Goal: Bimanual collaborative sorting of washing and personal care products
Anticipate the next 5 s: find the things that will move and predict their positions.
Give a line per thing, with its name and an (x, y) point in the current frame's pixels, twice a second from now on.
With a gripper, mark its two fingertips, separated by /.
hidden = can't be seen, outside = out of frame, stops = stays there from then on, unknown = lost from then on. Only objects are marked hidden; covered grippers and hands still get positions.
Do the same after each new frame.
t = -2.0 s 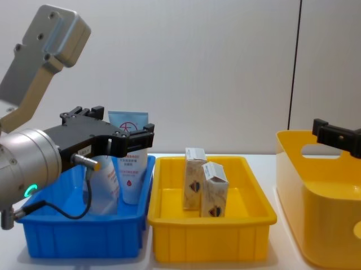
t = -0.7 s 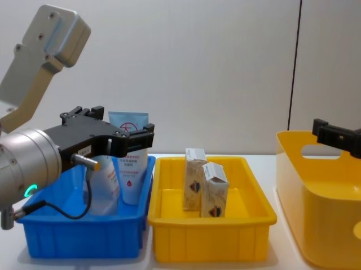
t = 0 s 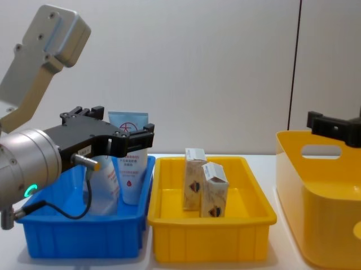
white soap box: (214, 192) (214, 192) (214, 192) (214, 192) (214, 192) (214, 192) (214, 192) (212, 192) (208, 192) (206, 192) (205, 182)
right gripper: (310, 120)/(360, 114) (280, 128)/(321, 123) (249, 136)/(281, 132) (224, 150)/(249, 145) (205, 170)/(231, 164) (191, 182)/(220, 175) (182, 191)/(214, 181) (184, 194)/(212, 185) (190, 194)/(211, 187) (193, 194)/(210, 187) (193, 179)/(210, 174)

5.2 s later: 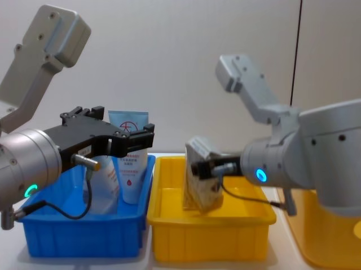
white soap box: (205, 174) (216, 110) (275, 93) (321, 96) (347, 127) (359, 179) hidden hidden hidden hidden hidden
left gripper: (100, 113)/(151, 134) (100, 113)/(151, 134) (100, 113)/(151, 134) (100, 113)/(151, 134) (100, 113)/(151, 134) (100, 113)/(151, 134) (93, 118)/(145, 136) (78, 129)/(131, 141) (65, 143)/(119, 147) (72, 152)/(123, 156) (77, 155)/(123, 160)
right gripper: (193, 170)/(210, 165) (206, 104)/(223, 102) (264, 88)/(281, 86) (309, 90)/(326, 88) (336, 121)/(351, 118) (343, 137)/(360, 131) (338, 141)/(360, 134) stops

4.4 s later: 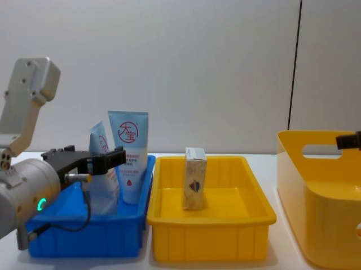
blue and white cleanser tube: (102, 174) (102, 174) (102, 174) (101, 174) (101, 174) (100, 174) (100, 174) (100, 174) (102, 171) (109, 150) (115, 108)
left gripper: (71, 151)/(122, 155) (76, 155)/(123, 159) (81, 158)/(123, 163) (85, 160)/(121, 164) (89, 161)/(117, 164) (92, 162)/(114, 164) (93, 162)/(112, 164) (93, 162)/(112, 164) (95, 158)/(114, 160) (102, 135)/(120, 137) (108, 94)/(127, 95)

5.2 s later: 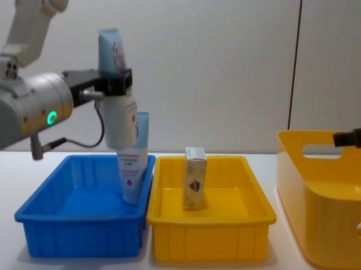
blue and white cleanser tube: (117, 91) (136, 63) (156, 58) (166, 57) (170, 60) (169, 64) (167, 67) (164, 68) (163, 68) stops
left gripper: (111, 78)/(129, 78) (130, 49)/(149, 47) (151, 43)/(169, 41) (161, 43)/(179, 40) (165, 45)/(183, 42) (164, 49)/(182, 46) (161, 53)/(181, 51) (159, 54)/(179, 51) stops
right gripper: (334, 140)/(360, 129) (307, 125)/(356, 107) (271, 123)/(315, 99) (233, 127)/(271, 98) (198, 129)/(230, 98) (177, 125)/(208, 94) (160, 120)/(192, 91) (149, 117)/(181, 90) (144, 111)/(172, 91) (146, 106)/(166, 95) (148, 104)/(164, 97)

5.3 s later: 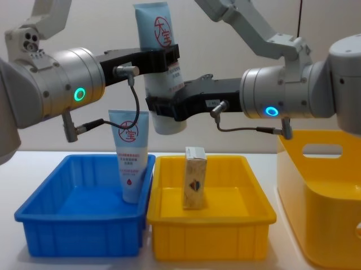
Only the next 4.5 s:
blue and white cleanser tube: (161, 68) (160, 70) (175, 64) (217, 54) (264, 57) (288, 78) (311, 99) (329, 115) (327, 120) (326, 169)
left gripper: (157, 54)/(177, 52) (149, 53)/(185, 52) (142, 52)/(191, 52) stops
right gripper: (148, 104)/(164, 97) (149, 104)/(164, 97) (167, 95)/(181, 88) (210, 82)/(225, 75) (259, 82)/(272, 75) (285, 102)/(297, 94) (311, 122)/(322, 114) (332, 137)/(341, 128) (328, 133)/(339, 123) (321, 134)/(344, 121)

